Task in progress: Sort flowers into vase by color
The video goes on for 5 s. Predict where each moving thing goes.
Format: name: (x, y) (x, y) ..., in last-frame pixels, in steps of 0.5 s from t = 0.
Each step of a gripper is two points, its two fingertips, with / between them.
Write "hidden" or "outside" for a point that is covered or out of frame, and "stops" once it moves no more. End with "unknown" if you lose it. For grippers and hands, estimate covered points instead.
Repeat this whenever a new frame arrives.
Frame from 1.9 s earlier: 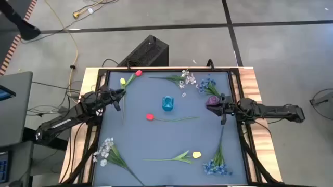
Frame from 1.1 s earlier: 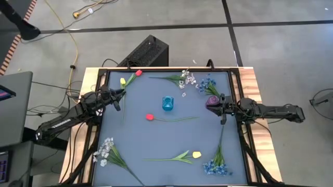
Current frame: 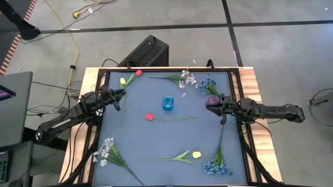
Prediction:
robot's left gripper: (125, 90)/(126, 92) (125, 90)/(126, 92) (127, 94)/(127, 94) (127, 92)/(127, 93) (124, 88)/(124, 89) (127, 83)/(127, 85) (131, 82)/(131, 84) (134, 85)/(134, 88) (135, 90)/(135, 93) (137, 90)/(137, 93) (140, 89)/(141, 92)
robot's right gripper: (206, 107)/(206, 105) (206, 107)/(206, 105) (206, 107)/(206, 105) (208, 104)/(208, 102) (212, 100)/(212, 98) (198, 99)/(198, 97) (189, 105)/(189, 102) (186, 129)/(186, 126) (208, 143)/(206, 137) (224, 141)/(220, 135) (232, 142)/(227, 137)

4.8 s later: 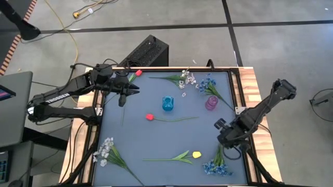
yellow tulip: (123, 96) (123, 96) (123, 96) (123, 96) (123, 96) (127, 88) (134, 75) (141, 67) (148, 68) (156, 72) (159, 71)
red tulip with leaves: (127, 84) (127, 84) (127, 84) (127, 84) (127, 84) (130, 84) (135, 86) (138, 86) stops
robot's left gripper: (139, 89)/(140, 91) (138, 93)/(139, 96) (128, 94)/(131, 97) (120, 98)/(125, 100) (121, 103)/(126, 103) (125, 104)/(125, 104) (133, 94)/(133, 94) (139, 78)/(139, 78) (152, 83)/(152, 83) (161, 89)/(161, 89) (163, 88)/(163, 88)
robot's right gripper: (230, 142)/(225, 137) (226, 144)/(220, 138) (211, 145)/(208, 137) (205, 142)/(203, 134) (206, 146)/(204, 137) (206, 145)/(204, 137) (207, 146)/(204, 137) (199, 141)/(197, 133) (178, 121)/(178, 114) (164, 97)/(166, 91) (161, 98)/(162, 93)

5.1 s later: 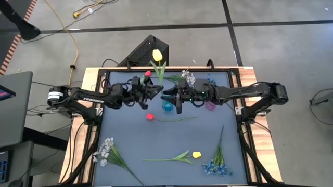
yellow tulip: (160, 71) (161, 71) (161, 75) (161, 78) (161, 78) (161, 79) (161, 79) (162, 79) (162, 76) (166, 83) (166, 84)
robot's left gripper: (163, 87)/(163, 87) (163, 87)/(163, 87) (166, 91)/(166, 94) (167, 91)/(166, 96) (169, 87)/(169, 92) (169, 86)/(169, 90) (169, 88)/(169, 88) (168, 85)/(168, 85) (167, 80)/(167, 80) (171, 88)/(171, 88) (172, 90)/(172, 91)
robot's right gripper: (161, 97)/(161, 93) (161, 95)/(161, 94) (167, 98)/(167, 98) (167, 99)/(167, 99) (168, 100)/(168, 100) (168, 100)/(168, 100) (168, 101)/(169, 98) (180, 99)/(182, 94) (181, 99)/(182, 94) (182, 100)/(183, 95) (182, 105)/(183, 99)

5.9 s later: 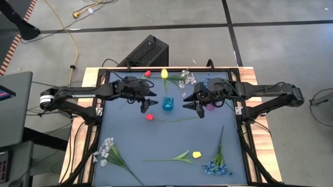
white flower bunch: (114, 158) (114, 158) (114, 158) (114, 158) (115, 159) (120, 155) (132, 148) (142, 150) (147, 156) stops
robot's left gripper: (156, 96)/(158, 102) (145, 116)/(147, 121) (135, 145)/(133, 155) (129, 162)/(124, 170) (128, 162)/(124, 168) (131, 160)/(131, 160) (150, 142)/(150, 142) (160, 139)/(160, 139) (166, 141)/(166, 141) (165, 142)/(166, 142) (166, 144)/(167, 145)
robot's right gripper: (183, 107)/(183, 101) (187, 123)/(186, 116) (187, 132)/(185, 124) (185, 151)/(183, 144) (182, 161)/(181, 152) (196, 161)/(193, 152) (199, 154)/(196, 144) (191, 147)/(188, 139) (181, 134)/(179, 127) (180, 131)/(180, 130) (182, 136)/(182, 136)

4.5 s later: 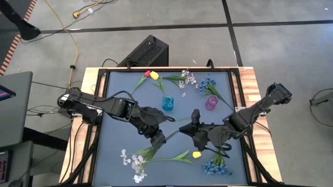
white flower bunch: (146, 156) (147, 156) (149, 157) (150, 157) (148, 157) (149, 162) (156, 177) (172, 172) (186, 152) (165, 128) (144, 112)
robot's left gripper: (165, 142)/(166, 142) (166, 144)/(167, 145) (167, 143)/(167, 143) (168, 143)/(168, 143) (168, 144)/(168, 144) (171, 139)/(172, 143) (166, 114)/(167, 120) (176, 118)/(177, 126) (185, 124)/(185, 134) (182, 120)/(182, 131) (176, 120)/(175, 131)
robot's right gripper: (180, 131)/(180, 130) (182, 136)/(182, 136) (183, 140)/(183, 137) (185, 133)/(183, 126) (184, 130)/(183, 128) (187, 144)/(187, 143) (191, 158)/(190, 157) (192, 154)/(191, 154) (201, 142)/(201, 141) (185, 136)/(184, 135) (181, 129)/(180, 129)

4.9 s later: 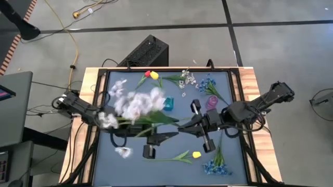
white flower bunch: (143, 113) (148, 108) (144, 104) (145, 96) (171, 78) (181, 89) (179, 84) (174, 88) (175, 97) (176, 101) (176, 103)
robot's left gripper: (178, 121)/(178, 132) (174, 118)/(174, 129) (174, 115)/(174, 116) (172, 103)/(172, 103) (175, 89)/(175, 89) (180, 94)/(180, 94) (177, 91)/(177, 91) (175, 94)/(175, 94) (169, 98)/(169, 98) (170, 96)/(172, 100) (169, 99)/(171, 104)
robot's right gripper: (180, 130)/(180, 129) (177, 126)/(177, 125) (176, 125)/(175, 123) (186, 119)/(185, 108) (204, 113)/(204, 102) (204, 104)/(209, 95) (202, 106)/(206, 97) (201, 103)/(206, 95) stops

